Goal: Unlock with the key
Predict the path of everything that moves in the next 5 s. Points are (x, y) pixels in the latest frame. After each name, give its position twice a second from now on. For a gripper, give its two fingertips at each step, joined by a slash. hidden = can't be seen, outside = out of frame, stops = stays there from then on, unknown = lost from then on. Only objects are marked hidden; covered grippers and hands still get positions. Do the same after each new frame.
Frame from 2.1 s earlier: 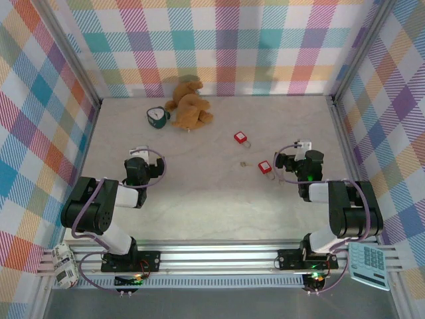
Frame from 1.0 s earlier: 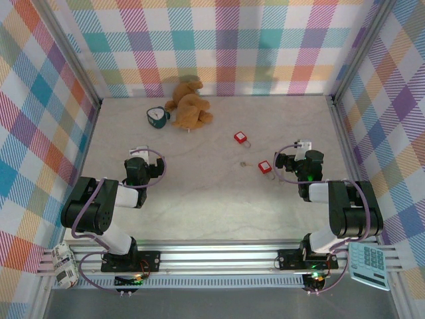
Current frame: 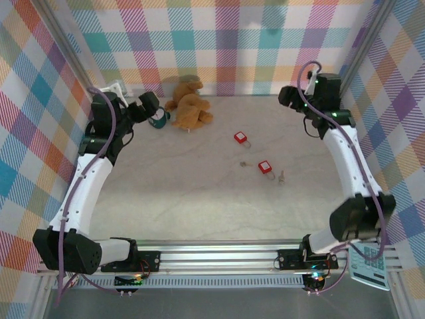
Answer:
red padlock: (266, 169) (266, 169) (266, 169) (266, 169) (267, 170) (265, 169) (239, 173) (221, 175) (218, 173) stops
robot's left gripper: (131, 107)/(152, 97) (159, 152)/(171, 143) (166, 175)/(179, 167) (166, 177)/(179, 168) (165, 176)/(178, 167) (162, 178)/(175, 169) (156, 186)/(170, 177) (152, 192)/(166, 181) (152, 192)/(166, 181) (152, 191)/(167, 181) (158, 188)/(171, 177)
robot's right gripper: (284, 94)/(302, 100) (261, 153)/(274, 154) (260, 167)/(274, 167) (260, 166)/(272, 165) (260, 167)/(271, 166) (261, 168)/(269, 167) (229, 168)/(238, 166) (213, 171)/(222, 170) (208, 180)/(223, 179) (209, 170)/(223, 171) (269, 165)/(281, 168)

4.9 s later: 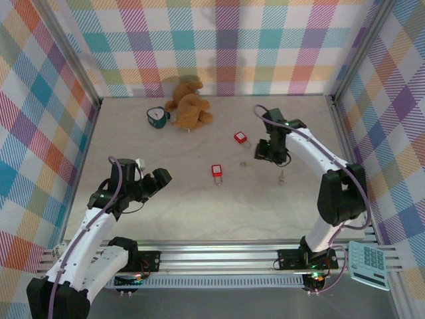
small metal keys on ring: (282, 177) (282, 177) (282, 177) (282, 179) (282, 181) (284, 181) (285, 179) (283, 171) (274, 164) (261, 159) (248, 154)
robot's left gripper: (156, 188)/(170, 177) (161, 187)/(174, 176) (162, 186)/(174, 175) (162, 186)/(174, 175) (162, 186)/(174, 176) (162, 186)/(174, 176) (163, 187)/(175, 176) (170, 183)/(183, 175) (176, 172)/(191, 169) (182, 160)/(197, 163) (197, 154)/(212, 164)
robot's right gripper: (258, 158)/(270, 161) (277, 182)/(287, 188) (278, 181)/(283, 185) (280, 183)/(284, 186) (282, 183)/(286, 186) (282, 182)/(285, 184) (286, 179)/(286, 180) (288, 169)/(288, 169) (275, 158)/(275, 158) (265, 153)/(265, 154) (252, 150)/(252, 150)

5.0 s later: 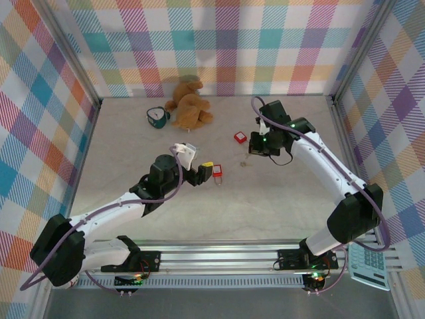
small metal keys on ring: (248, 154) (234, 154) (224, 158) (220, 157) (220, 157) (219, 157) (219, 157) (219, 159) (219, 161) stops
robot's left gripper: (198, 154)/(212, 164) (213, 157)/(224, 170) (218, 159)/(225, 169) (221, 161)/(225, 167) (221, 162)/(224, 165) (221, 161)/(224, 165) (223, 163)/(223, 163) (223, 165)/(223, 165) stops
robot's right gripper: (251, 150)/(252, 150) (235, 152)/(235, 152) (225, 154)/(225, 154) (223, 154)/(223, 154) (221, 153)/(221, 153) (221, 154)/(221, 154) (222, 154)/(222, 154) (225, 154)/(225, 154) (228, 157)/(228, 157) (230, 158)/(230, 158) (235, 158)/(235, 158)

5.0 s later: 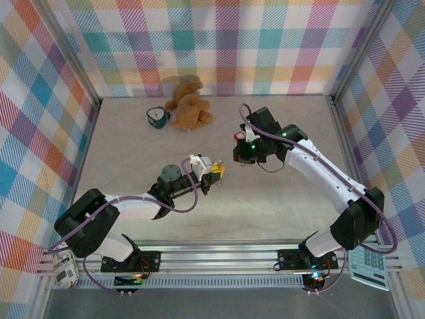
small metal keys on ring: (221, 162) (218, 159) (216, 154) (215, 154) (214, 154) (214, 154) (215, 153) (222, 146) (230, 148) (248, 159) (254, 162)
robot's left gripper: (224, 168)/(224, 168) (222, 166)/(222, 166) (221, 161)/(221, 161) (222, 162)/(222, 162) (221, 161)/(221, 161) (221, 162)/(221, 162) (220, 159)/(221, 163) (192, 145)/(205, 152) (157, 158)/(172, 152) (162, 174)/(175, 167) (176, 171)/(193, 167)
robot's right gripper: (235, 158)/(235, 158) (233, 152)/(244, 150) (222, 152)/(228, 148) (216, 152)/(221, 149) (213, 153)/(217, 151) (213, 151)/(214, 151) (213, 149)/(214, 149) (221, 138)/(222, 138) (230, 141)/(230, 141) (248, 154)/(248, 153) (258, 156)/(258, 155)

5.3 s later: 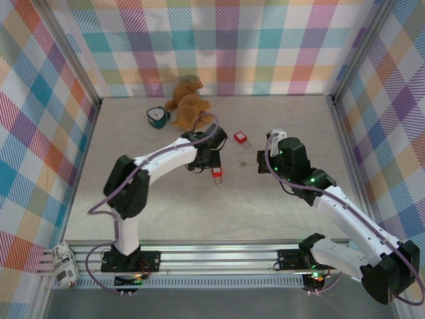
red padlock: (217, 173) (217, 173) (214, 175) (210, 176) (204, 177) (200, 178) (199, 178) (199, 178) (201, 172) (207, 170) (217, 177)
small metal keys on ring: (258, 163) hidden hidden hidden hidden hidden hidden hidden hidden (251, 163) (241, 164)
robot's left gripper: (197, 165)/(213, 163) (207, 162)/(223, 162) (207, 173)/(220, 173) (204, 174)/(214, 174) (198, 175)/(208, 177) (193, 177)/(204, 180) (195, 177)/(204, 180) (195, 177)/(203, 180) (194, 176)/(202, 179) (201, 175)/(208, 178) (212, 176)/(220, 181)
robot's right gripper: (259, 152)/(260, 152) (265, 153)/(266, 153) (267, 155)/(268, 155) (268, 156)/(268, 156) (266, 157)/(266, 157) (263, 156)/(263, 156) (263, 154)/(263, 154) (265, 157)/(265, 157) (260, 159)/(260, 159) (254, 155)/(255, 155) (242, 154)/(243, 154)

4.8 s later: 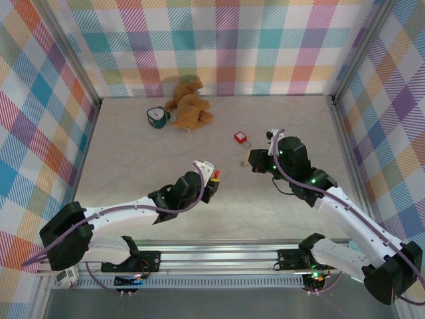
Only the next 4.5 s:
small metal keys on ring: (247, 161) (232, 168) (227, 169) (222, 169) stops
robot's right gripper: (249, 154)/(249, 154) (234, 161)/(234, 161) (225, 163)/(225, 163) (223, 162)/(224, 162) (224, 158)/(224, 158) (223, 161)/(224, 161) stops

